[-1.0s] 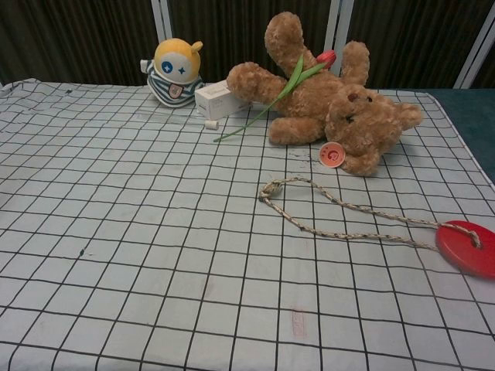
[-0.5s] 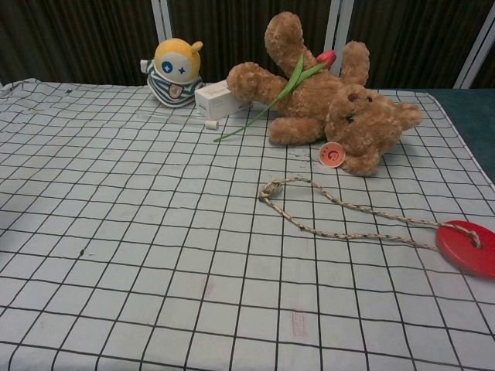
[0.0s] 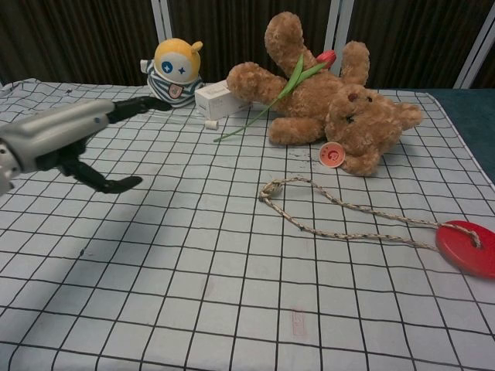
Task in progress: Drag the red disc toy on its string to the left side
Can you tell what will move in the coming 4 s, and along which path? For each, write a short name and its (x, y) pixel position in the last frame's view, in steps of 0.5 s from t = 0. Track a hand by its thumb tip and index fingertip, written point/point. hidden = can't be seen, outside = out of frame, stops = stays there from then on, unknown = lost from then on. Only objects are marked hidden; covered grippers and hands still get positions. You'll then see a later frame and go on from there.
red disc toy with string: (472, 250) (472, 250) (472, 250) (472, 250) (471, 250) (383, 229) (199, 208) (70, 204) (38, 205)
silver and black robot hand: (141, 179)/(171, 107) (270, 192)/(299, 131) (293, 197)/(315, 147) (295, 201)/(308, 172) (277, 189)/(281, 178) (180, 154)/(180, 148) outside outside outside

